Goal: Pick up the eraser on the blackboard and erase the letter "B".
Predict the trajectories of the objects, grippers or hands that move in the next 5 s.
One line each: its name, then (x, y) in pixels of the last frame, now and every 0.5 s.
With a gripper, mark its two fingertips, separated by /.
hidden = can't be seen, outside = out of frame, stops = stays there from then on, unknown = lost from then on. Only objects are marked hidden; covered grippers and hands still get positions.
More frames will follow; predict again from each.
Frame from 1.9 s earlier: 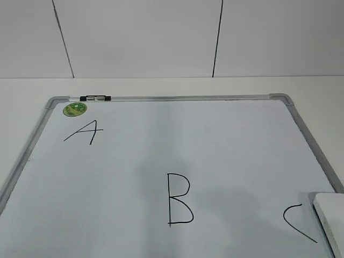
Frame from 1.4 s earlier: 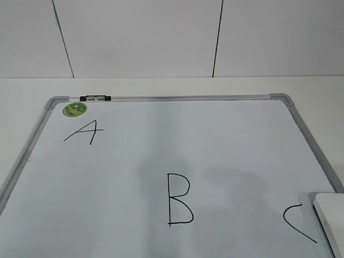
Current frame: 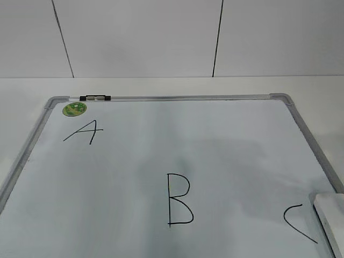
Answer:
white board eraser: (343, 227) (343, 227) (343, 227) (343, 227) (343, 227) (343, 227) (343, 227) (343, 227) (343, 227) (343, 224) (343, 220)
robot's left gripper: outside (18, 130)/(31, 130) (35, 141)/(47, 141) (38, 148)/(47, 149) (43, 149)/(44, 149) stops
robot's right gripper: outside outside outside outside outside outside (339, 236)/outside (330, 239)/outside (330, 242)/outside (333, 241)/outside (338, 235)/outside

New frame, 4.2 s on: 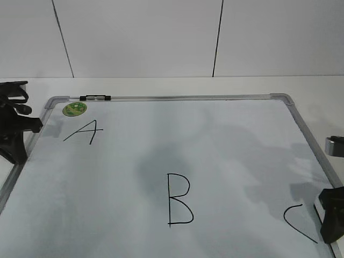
white board eraser: (343, 227) (343, 222) (343, 219) (320, 190) (257, 176) (227, 179) (201, 191) (172, 211) (177, 202) (201, 176) (183, 186)
robot's right gripper: (331, 242)/outside (335, 237)/outside (339, 235)/outside (313, 191)/outside (231, 173)/(262, 167) (205, 183)/(233, 177) (196, 188)/(223, 179) (139, 224)/(170, 208) (156, 207)/(184, 192) (188, 175)/(214, 167) (169, 184)/(195, 173)

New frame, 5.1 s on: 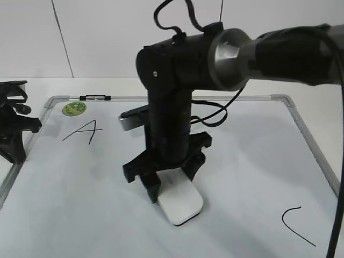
white board eraser: (174, 192) (155, 211) (182, 184) (205, 154) (239, 131) (299, 139) (316, 142) (318, 144) (315, 144) (312, 144) (309, 144)
robot's right gripper: (153, 198)/(180, 184) (133, 215)/(162, 199) (177, 173)/(203, 166) (186, 156)/(212, 150) (217, 121)/(244, 120) (281, 139)/(312, 139) (297, 142)/(328, 141) (298, 147)/(329, 145) (292, 145)/(322, 144) (289, 147)/(319, 146) (289, 146)/(319, 145)

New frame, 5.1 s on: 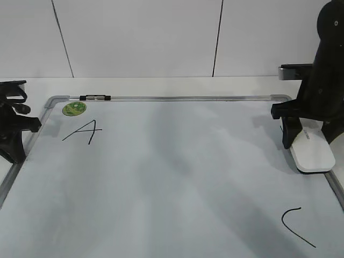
white board eraser: (308, 144) (310, 143) (309, 144) (308, 145) (304, 149) (302, 152) stops
robot's left gripper: (43, 149)/(44, 149) (43, 149)/(44, 149) (43, 149)/(44, 149) (44, 149)/(44, 149) (44, 149)/(44, 149) (44, 149)/(44, 149) (40, 149)/(46, 149) (34, 122)/(46, 122) (17, 87)/(31, 87) outside outside
robot's right gripper: (289, 146)/(319, 145) (291, 146)/(321, 145) (290, 147)/(319, 145) (290, 147)/(319, 146) (287, 148)/(321, 146) (283, 120)/(315, 119) (278, 89)/(310, 91) (290, 55)/(325, 59) (340, 66)/outside outside outside

